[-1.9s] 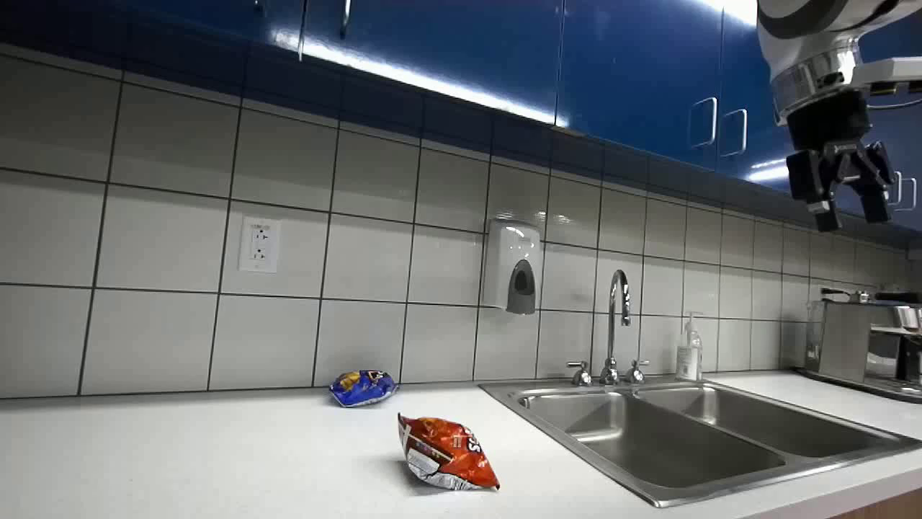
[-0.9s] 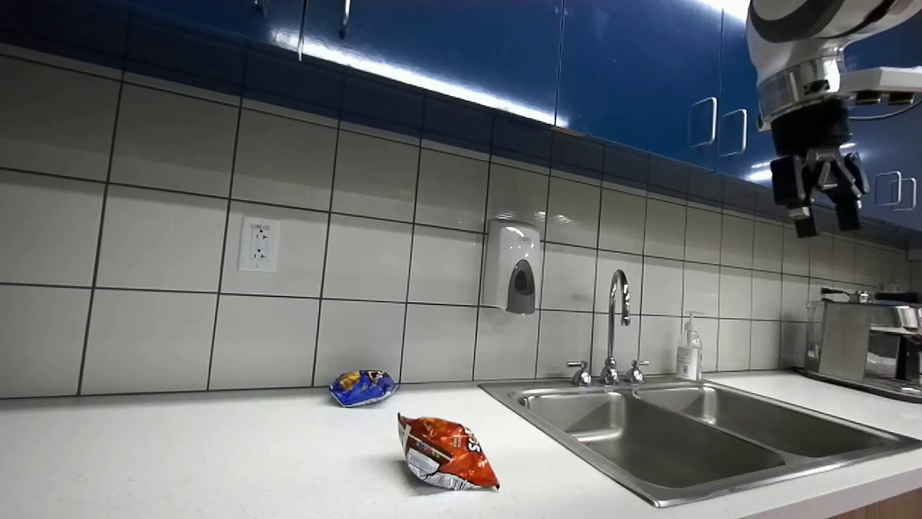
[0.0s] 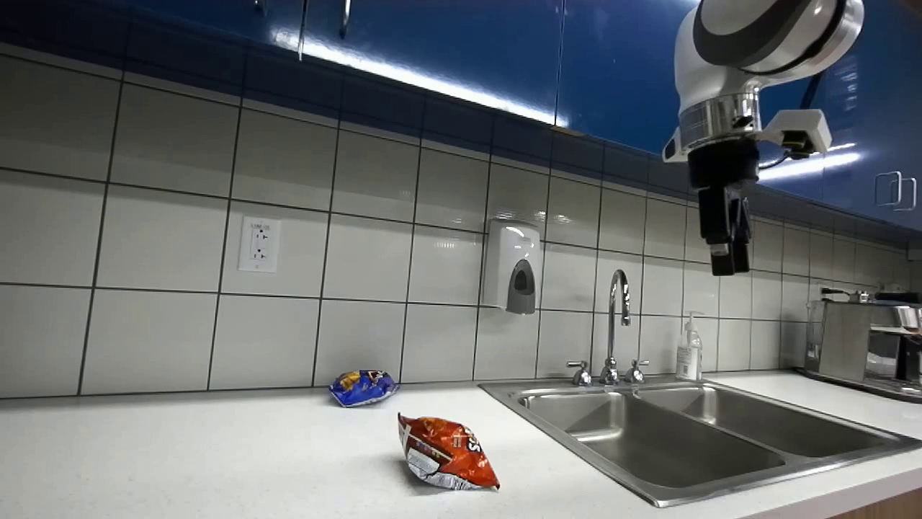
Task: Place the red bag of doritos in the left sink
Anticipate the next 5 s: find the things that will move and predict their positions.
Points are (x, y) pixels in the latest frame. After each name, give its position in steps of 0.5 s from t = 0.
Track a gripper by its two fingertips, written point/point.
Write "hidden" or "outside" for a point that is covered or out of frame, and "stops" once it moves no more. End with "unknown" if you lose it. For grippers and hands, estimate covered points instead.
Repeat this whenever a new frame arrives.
gripper: (736, 272)/(726, 276) (682, 298)/(679, 304) (631, 317)/(629, 328) (583, 349)/(580, 367) (536, 377)/(533, 398) (501, 390)/(499, 410) (479, 417)/(478, 439) (461, 418)/(459, 439) (448, 428)/(446, 447) (445, 437)/(445, 443) (447, 435)/(447, 435)

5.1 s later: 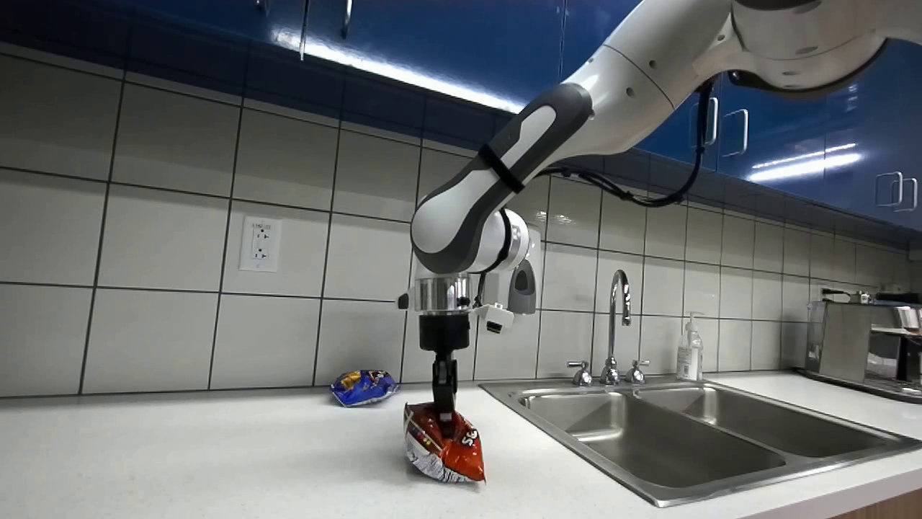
red Doritos bag: (442, 443) (443, 432) (457, 398) (494, 378) (539, 369) (585, 369) (624, 375) (627, 390) (624, 420) (629, 447) (632, 460)
gripper: (447, 435)/(447, 435) (447, 423)/(447, 423) (460, 391)/(460, 391) (494, 368)/(494, 368) (543, 363)/(544, 363) (587, 363)/(587, 363) (624, 370)/(625, 370) (627, 384)/(627, 384) (624, 411)/(624, 411) (630, 440)/(630, 440) (637, 461)/(637, 461)

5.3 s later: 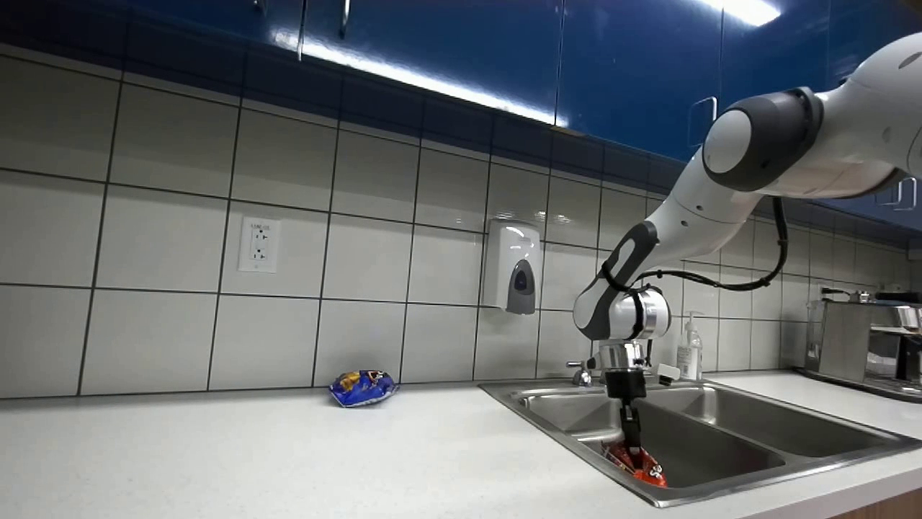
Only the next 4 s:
gripper: (638, 467)/(638, 467) (640, 466)/(641, 468) (639, 453)/(642, 457) (635, 427)/(637, 432) (636, 403)/(638, 407) (650, 391)/(653, 393) (661, 377)/(667, 377) (663, 373)/(677, 371) (673, 363)/(698, 358)

